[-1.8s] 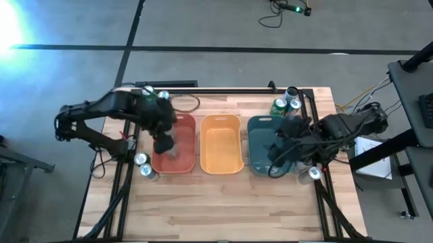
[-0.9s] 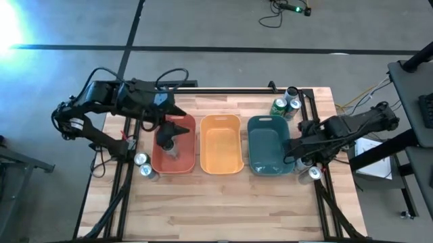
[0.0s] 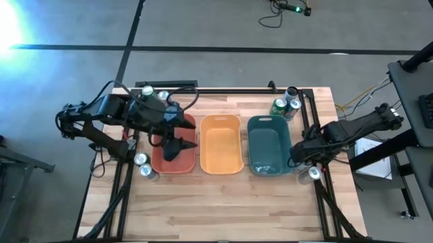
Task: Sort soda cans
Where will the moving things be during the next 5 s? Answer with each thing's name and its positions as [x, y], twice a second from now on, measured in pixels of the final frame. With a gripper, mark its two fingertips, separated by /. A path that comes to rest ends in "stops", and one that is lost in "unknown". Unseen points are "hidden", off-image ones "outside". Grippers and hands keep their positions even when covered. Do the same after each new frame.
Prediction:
tall silver can: [301, 165] [301, 165] [303, 166] [298, 168] [285, 170] [272, 173] [249, 156] [229, 138] [217, 133] stops
left gripper: [198, 145]/[196, 127] [202, 145]/[200, 127] [204, 146]/[202, 128] [208, 148]/[207, 130] [215, 150]/[214, 132] [222, 153]/[221, 134] [224, 144]/[223, 126] [210, 125]/[204, 108] [211, 133]/[205, 116] [218, 144]/[215, 129] [221, 142]/[216, 126]
right gripper: [298, 170]/[292, 155] [300, 171]/[292, 157] [304, 173]/[294, 161] [303, 174]/[292, 163] [293, 176]/[281, 164] [282, 178]/[270, 165] [261, 159]/[251, 146] [239, 141]/[231, 129] [225, 136]/[219, 124] [221, 137]/[215, 125] [220, 136]/[213, 124]

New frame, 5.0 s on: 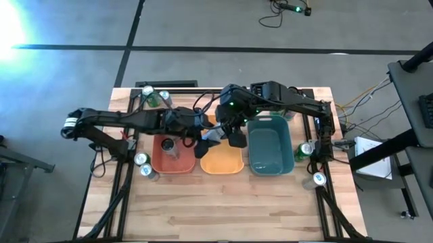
tall silver can: [214, 132] [213, 129] [206, 122] [195, 101] [198, 98] [201, 105] [204, 112] [206, 118] [201, 120] [196, 121] [188, 125]
left gripper: [221, 142]/[216, 126] [223, 140]/[218, 124] [219, 130]/[208, 114] [206, 103]/[191, 90] [207, 100]/[193, 88] [206, 108]/[196, 94] [205, 116]/[199, 101] [205, 124]/[202, 108] [199, 125]/[197, 111] [191, 124]/[190, 111] [185, 132]/[188, 118]
right gripper: [220, 136]/[213, 124] [217, 136]/[211, 120] [227, 127]/[224, 107] [212, 110]/[217, 87] [195, 120]/[202, 97] [202, 124]/[205, 102] [210, 129]/[208, 108] [214, 133]/[210, 113] [217, 134]/[214, 114] [221, 135]/[220, 116] [223, 136]/[222, 117]

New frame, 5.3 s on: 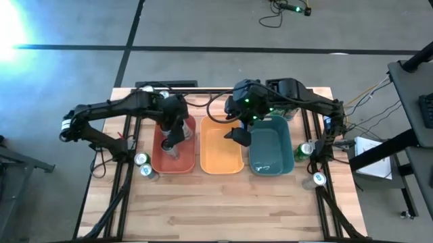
tall silver can: hidden hidden hidden hidden [289, 97] [289, 97] [289, 97] [289, 97] [288, 96] [286, 95] [263, 96]
left gripper: [181, 137]/[187, 124] [181, 139]/[186, 125] [181, 140]/[186, 125] [182, 137]/[186, 121] [184, 131]/[186, 114] [185, 130]/[186, 113] [184, 131]/[185, 114] [183, 132]/[185, 115] [179, 130]/[181, 113] [175, 129]/[178, 111] [169, 131]/[173, 114]
right gripper: [224, 137]/[223, 117] [223, 135]/[223, 116] [222, 134]/[223, 115] [233, 122]/[235, 104] [252, 102]/[255, 86] [264, 94]/[270, 82] [272, 95]/[284, 88] [280, 96]/[297, 95] [279, 96]/[295, 95] [279, 95]/[294, 96] [258, 99]/[267, 95]

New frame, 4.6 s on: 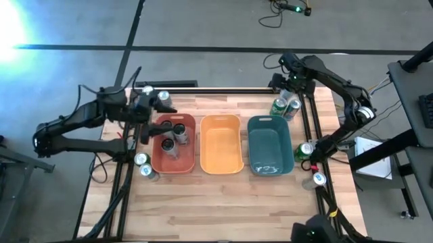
tall silver can: [286, 95] [257, 96] [228, 98] [206, 118] [192, 138] [192, 140] [191, 140] [191, 139] [188, 127] [191, 114] [195, 108]
left gripper: [174, 128]/[177, 111] [168, 132]/[172, 115] [163, 135]/[166, 119] [173, 138]/[177, 123] [185, 142]/[188, 128] [194, 146]/[195, 131] [197, 146]/[196, 131] [196, 145]/[195, 131] [193, 134]/[190, 119] [194, 122]/[189, 106] [199, 117]/[192, 102]
right gripper: [279, 95]/[294, 97] [252, 100]/[260, 94] [226, 105]/[227, 92] [205, 124]/[204, 111] [194, 141]/[191, 130] [194, 142]/[191, 131] [194, 142]/[191, 130] [192, 140]/[190, 126] [192, 127]/[193, 108] [188, 114]/[193, 91] [184, 109]/[189, 87]

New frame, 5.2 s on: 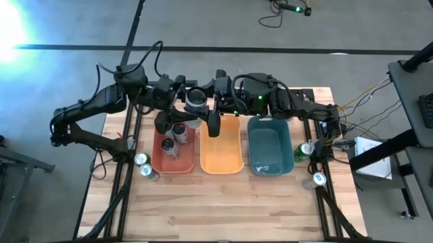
tall silver can: [194, 108] [191, 112] [188, 114] [184, 113] [176, 110] [176, 109] [183, 111] [187, 113] stops
left gripper: [198, 117]/[191, 102] [191, 120]/[186, 104] [195, 121]/[189, 106] [192, 120]/[183, 105] [182, 114]/[175, 98] [181, 112]/[175, 96] [189, 114]/[184, 98] [190, 115]/[189, 98] [185, 113]/[192, 96] [185, 112]/[194, 97] [183, 112]/[190, 96]
right gripper: [184, 108]/[189, 88] [181, 114]/[184, 95] [178, 116]/[181, 97] [184, 111]/[188, 90] [187, 122]/[194, 103] [188, 129]/[196, 111] [188, 131]/[196, 114] [188, 133]/[197, 117] stops

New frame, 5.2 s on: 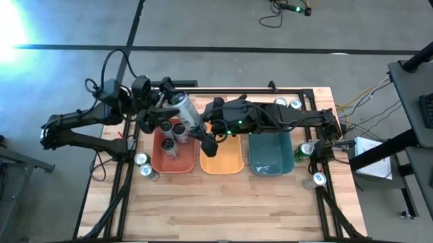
tall silver can: [187, 113] [187, 111] [189, 111] [188, 131] [187, 142] [185, 145] stops
left gripper: [181, 111]/[185, 94] [183, 109]/[184, 93] [186, 107]/[183, 93] [190, 128]/[184, 115] [191, 142]/[180, 131] [191, 148]/[177, 136] [191, 150]/[176, 139] stops
right gripper: [187, 134]/[197, 118] [189, 131]/[197, 114] [191, 128]/[198, 109] [202, 116]/[210, 98] [204, 111]/[214, 95] [206, 113]/[215, 97] [207, 115]/[215, 99] [206, 116]/[215, 100] [205, 117]/[215, 102] [199, 137]/[205, 124] [192, 144]/[198, 131]

